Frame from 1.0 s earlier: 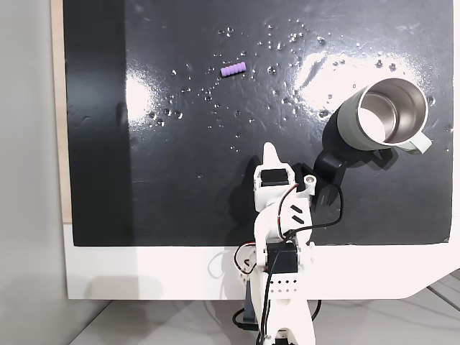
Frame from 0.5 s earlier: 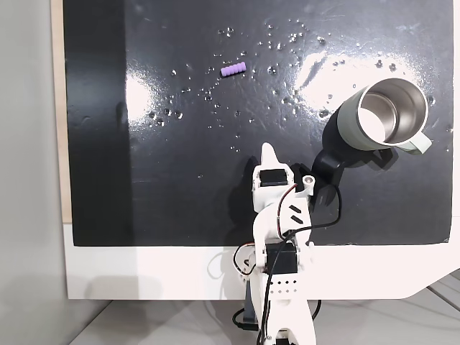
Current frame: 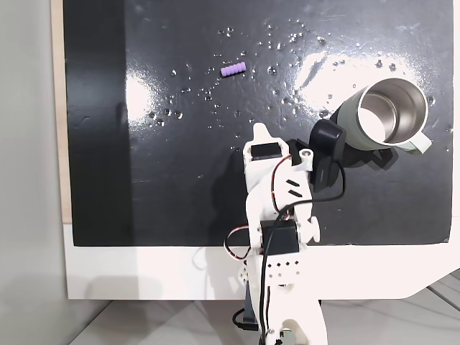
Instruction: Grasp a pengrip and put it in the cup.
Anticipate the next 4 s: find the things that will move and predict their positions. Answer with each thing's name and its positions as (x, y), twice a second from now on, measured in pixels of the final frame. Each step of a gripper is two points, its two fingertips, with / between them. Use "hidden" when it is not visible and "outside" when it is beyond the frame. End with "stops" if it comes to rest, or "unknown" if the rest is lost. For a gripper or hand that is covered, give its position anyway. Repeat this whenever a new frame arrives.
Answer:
purple pen grip: (233, 70) (233, 70) hidden hidden hidden hidden hidden hidden (393, 105)
gripper: (260, 128)/(260, 128) (254, 96)/(254, 80) (247, 83)/(248, 59) (237, 80)/(238, 58) (235, 83)/(236, 69) (233, 83)/(233, 82) (257, 63)/(257, 63) (389, 95)/(389, 95) (393, 108)/(393, 108)

